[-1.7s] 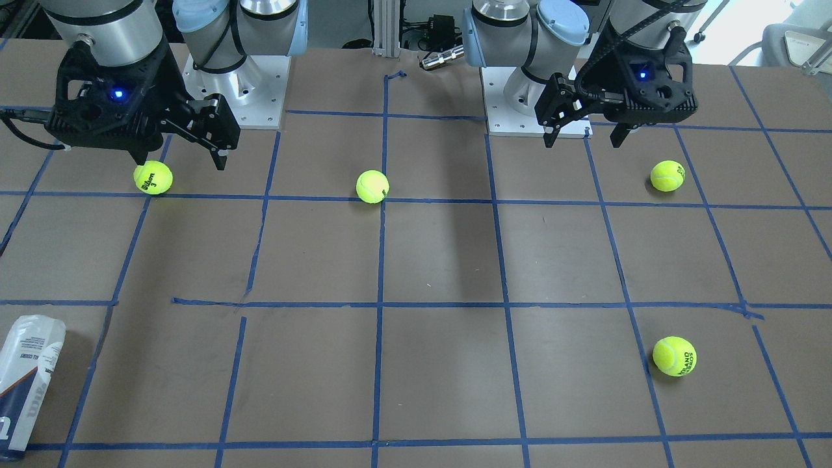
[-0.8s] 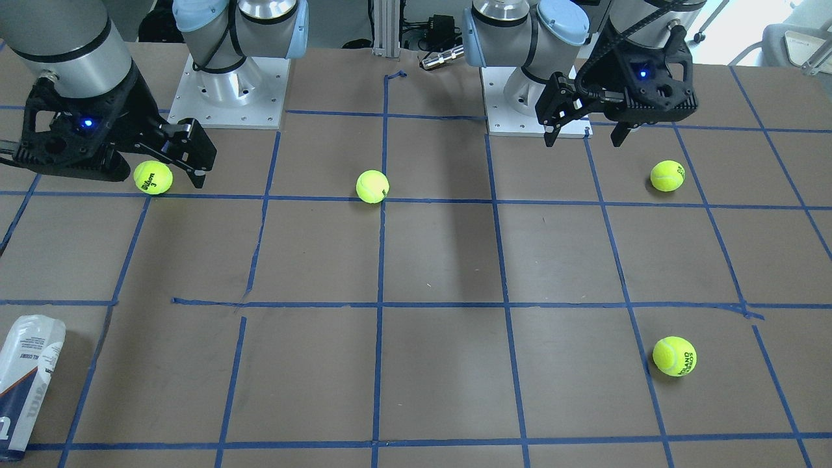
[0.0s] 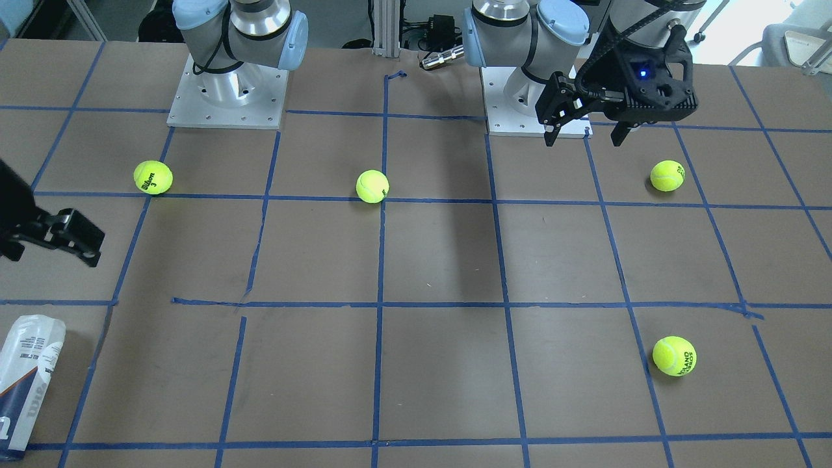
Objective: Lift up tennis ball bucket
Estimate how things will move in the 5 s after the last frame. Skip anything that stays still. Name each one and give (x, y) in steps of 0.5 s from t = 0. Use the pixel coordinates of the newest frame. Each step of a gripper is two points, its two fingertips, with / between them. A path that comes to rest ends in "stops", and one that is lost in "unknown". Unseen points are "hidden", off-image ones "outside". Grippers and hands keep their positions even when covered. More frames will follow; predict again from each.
white and blue tennis ball can: (21, 386) (21, 386) (21, 386) (21, 386) (21, 386) (33, 386) (57, 385) (81, 385) (145, 378) (256, 363) (367, 348)
robot's left gripper: (610, 143)/(549, 143) (611, 143)/(550, 143) (611, 142)/(550, 143) (611, 142)/(550, 143) (612, 142)/(550, 143) (612, 142)/(550, 143) (611, 142)/(550, 143) (612, 142)/(551, 143) (630, 145)/(569, 146) (646, 147)/(585, 148) (656, 146)/(595, 149)
robot's right gripper: (96, 259)/(26, 253) (33, 338)/outside (30, 377)/outside (40, 385)/outside (50, 386)/outside (43, 386)/(3, 386) (33, 385)/outside (78, 381)/(29, 389) (187, 371)/(137, 389) (310, 351)/(273, 382) (377, 329)/(357, 367)

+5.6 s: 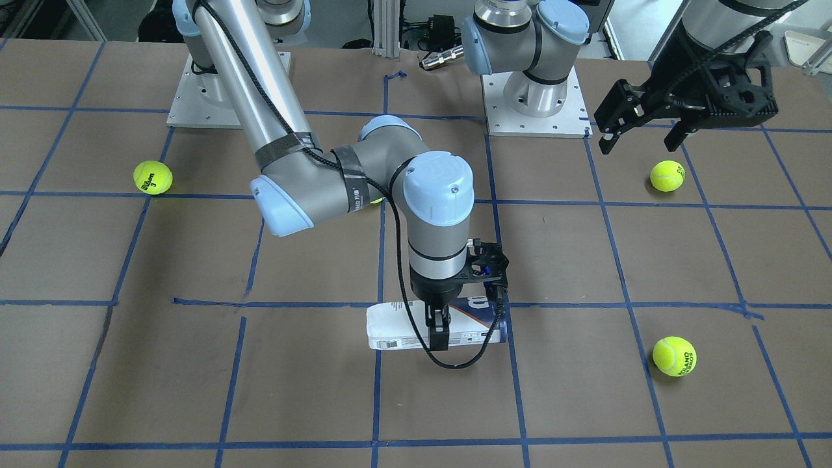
white and blue tennis ball can: (435, 324) (458, 313) (464, 310) (458, 313) stops
robot's left gripper: (664, 148)/(604, 151) (669, 149)/(609, 151) (668, 149)/(608, 151) (666, 149)/(606, 151) (660, 150)/(602, 151) (662, 158)/(605, 156) (644, 189)/(593, 181) (609, 225)/(565, 214) (582, 263)/(544, 251) (552, 291)/(522, 283) (533, 306)/(506, 300)
robot's right gripper: (436, 306)/(438, 343) (462, 295)/(473, 327) (459, 293)/(470, 328) (458, 293)/(467, 330) (455, 292)/(463, 333) (421, 303)/(418, 349) (368, 281)/(349, 334) (275, 238)/(229, 290) (227, 198)/(159, 234) (212, 170)/(135, 185) (213, 153)/(138, 155)

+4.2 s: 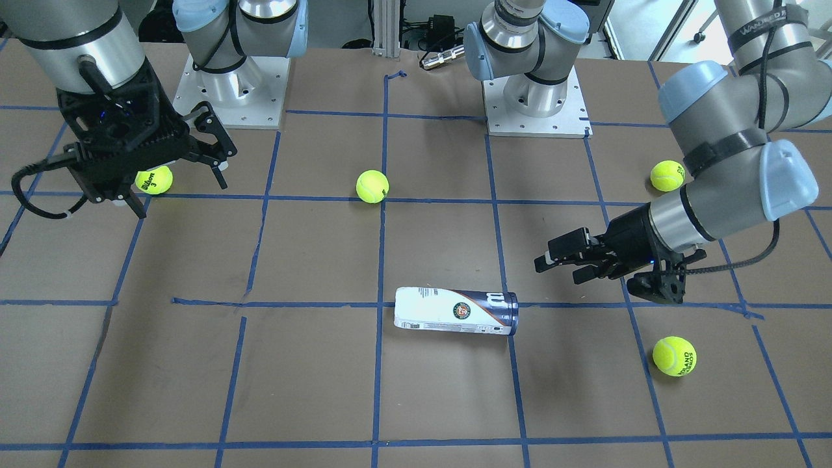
white and blue tennis ball can: (455, 311) (455, 311) (455, 311) (455, 311) (455, 311) (455, 311) (457, 317) (465, 322) (484, 325) (497, 329) (499, 338)
robot's left gripper: (571, 277)/(536, 266) (544, 296)/(516, 289) (524, 309)/(498, 304) (510, 313)/(485, 308) (501, 314)/(481, 311) (490, 315)/(487, 315) (486, 322)/(486, 322) (476, 323)/(476, 323) (487, 319)/(487, 319) (493, 329)/(493, 329) (494, 349)/(494, 349)
robot's right gripper: (222, 186)/(149, 213) (209, 161)/(133, 169) (215, 153)/(140, 154) (217, 154)/(144, 157) stops

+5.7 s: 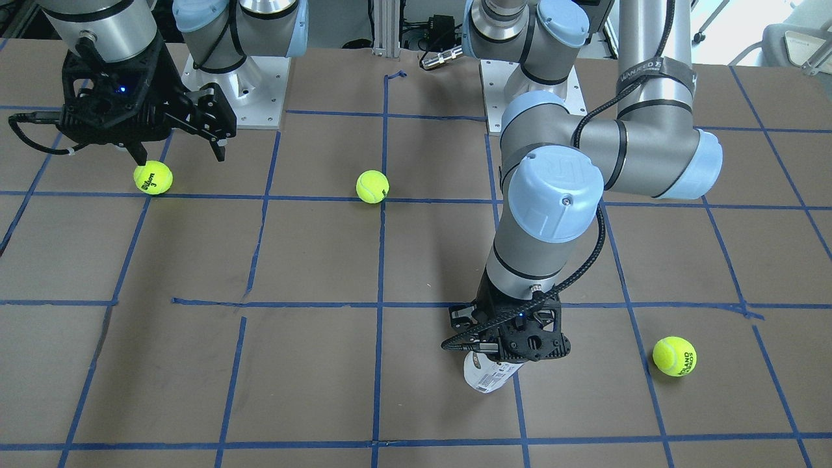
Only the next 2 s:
robot's left gripper: (490, 347)/(483, 347) (511, 335)/(467, 338) (534, 295)/(470, 296) (606, 250)/(538, 250) (620, 217)/(557, 216)

